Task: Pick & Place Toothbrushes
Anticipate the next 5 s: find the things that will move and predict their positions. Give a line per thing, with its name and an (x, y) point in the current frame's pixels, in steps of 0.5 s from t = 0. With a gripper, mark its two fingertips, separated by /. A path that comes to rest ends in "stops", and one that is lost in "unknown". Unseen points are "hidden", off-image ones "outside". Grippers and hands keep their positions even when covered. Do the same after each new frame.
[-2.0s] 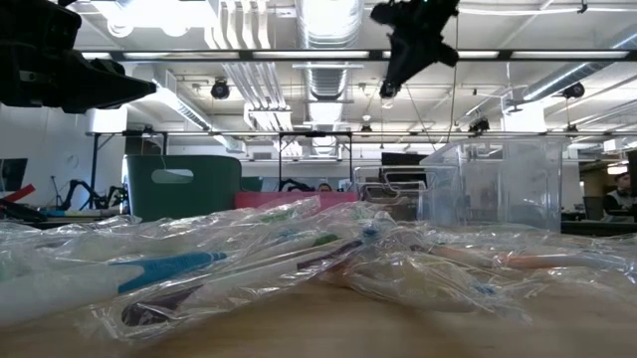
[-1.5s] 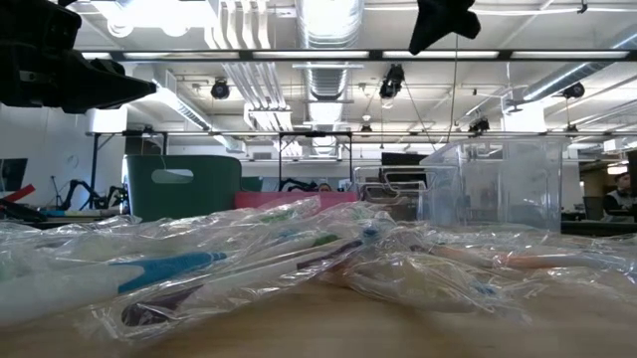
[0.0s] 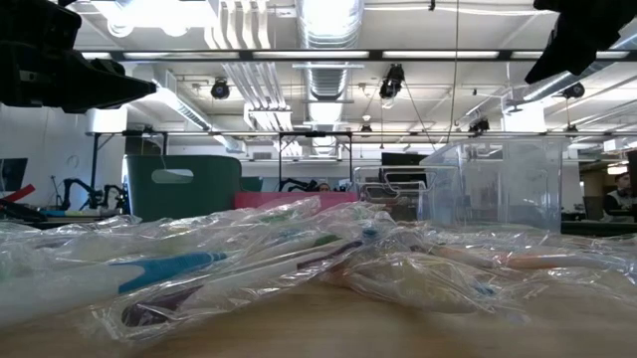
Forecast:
robot's left gripper: (153, 102)/(147, 103) (153, 102)/(147, 103) (153, 100)/(147, 100) (153, 63)/(147, 58) (157, 31)/(136, 13) outside (237, 77)/(224, 69) (243, 118)/(214, 141) (277, 123)/(258, 140) (312, 143)/(297, 154) (326, 193)/(311, 202)

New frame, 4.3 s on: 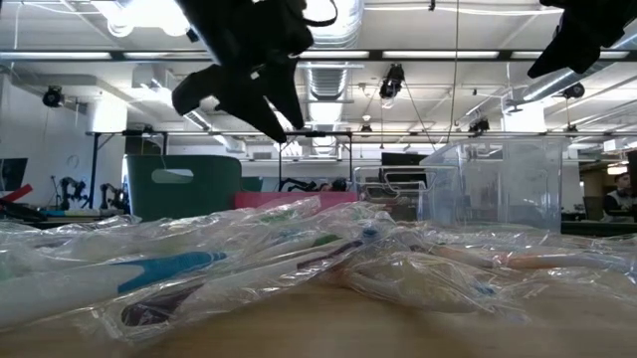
blue and white wrapped toothbrush: (328, 220) (328, 220) (328, 220) (328, 220) (328, 220) (325, 214) (339, 171) (369, 117) (442, 75) (477, 112) (473, 156)
robot's left gripper: (300, 127)/(285, 139) (326, 172)/(312, 182) (321, 212)/(304, 220) (317, 226)/(301, 234) (312, 228)/(304, 232) (298, 217)/(297, 217) (306, 166)/(306, 166) (351, 106)/(351, 106) (404, 91)/(404, 91) (421, 127)/(420, 127) (408, 162)/(408, 162)

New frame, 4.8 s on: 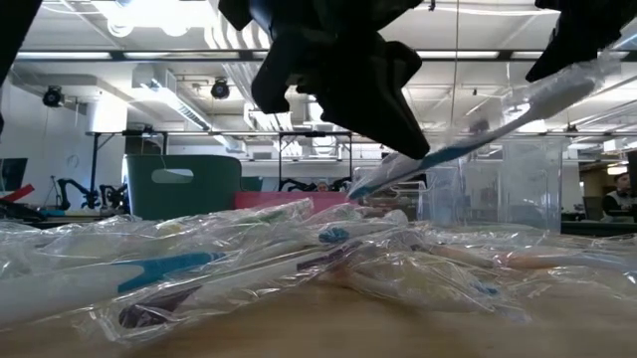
blue and white wrapped toothbrush: (478, 139) (467, 181) (456, 224) stops
robot's left gripper: (415, 150)/(414, 151) (392, 174)/(386, 177) (398, 165)/(384, 171) (362, 153)/(348, 155) (205, 162)/(189, 159) (200, 153)/(195, 155) (196, 166)/(200, 163) (205, 166)/(205, 159) (226, 154)/(193, 167) (212, 210)/(181, 220) (205, 239)/(173, 247)

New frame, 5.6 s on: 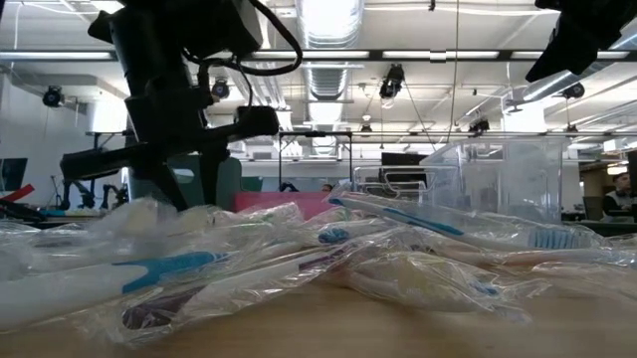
pale wrapped toothbrush: (181, 219) (224, 181) (267, 143) (302, 118) (303, 139) (304, 161) (298, 189) hidden hidden hidden hidden
robot's left gripper: (210, 222)/(197, 227) (222, 199)/(220, 200) (256, 128)/(255, 128) (315, 96)/(314, 96) (305, 111)/(305, 111) (299, 152)/(299, 152) (292, 184)/(292, 184) (297, 195)/(294, 196) (301, 195)/(294, 198) (295, 182)/(288, 185) (258, 135)/(255, 134)

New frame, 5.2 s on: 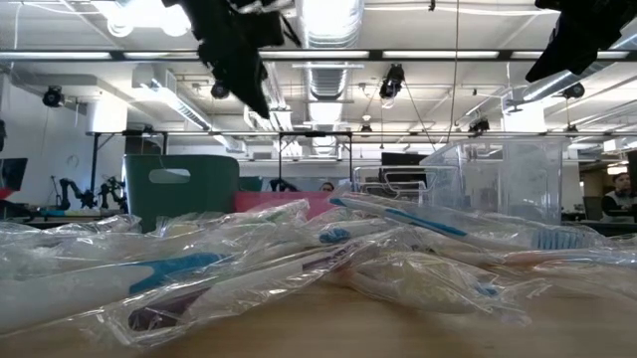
robot's left gripper: (268, 112)/(267, 111) (255, 86)/(256, 81) (233, 54)/(234, 51) (228, 52)/(230, 51) (222, 75)/(223, 74) (220, 57)/(221, 54) (220, 77)/(220, 75) (215, 38)/(203, 35) (254, 52)/(250, 51) (260, 123)/(260, 122) (233, 88)/(239, 86)

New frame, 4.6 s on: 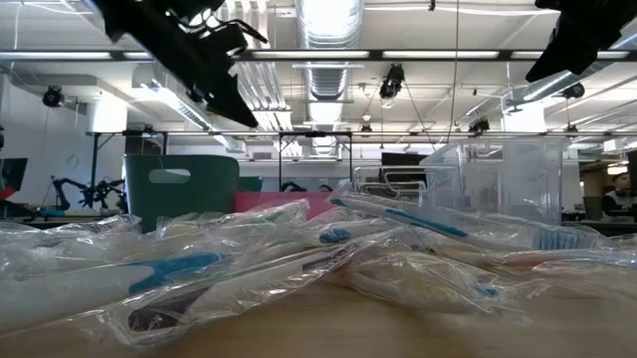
robot's left gripper: (250, 122)/(252, 122) (226, 86)/(232, 84) (187, 92)/(184, 94) (138, 143)/(144, 142) (133, 119)/(138, 113) (134, 139)/(141, 132) (144, 129)/(155, 123) (181, 154)/(182, 156) (208, 166)/(197, 172) (223, 173)/(201, 180) (185, 214)/(161, 223)

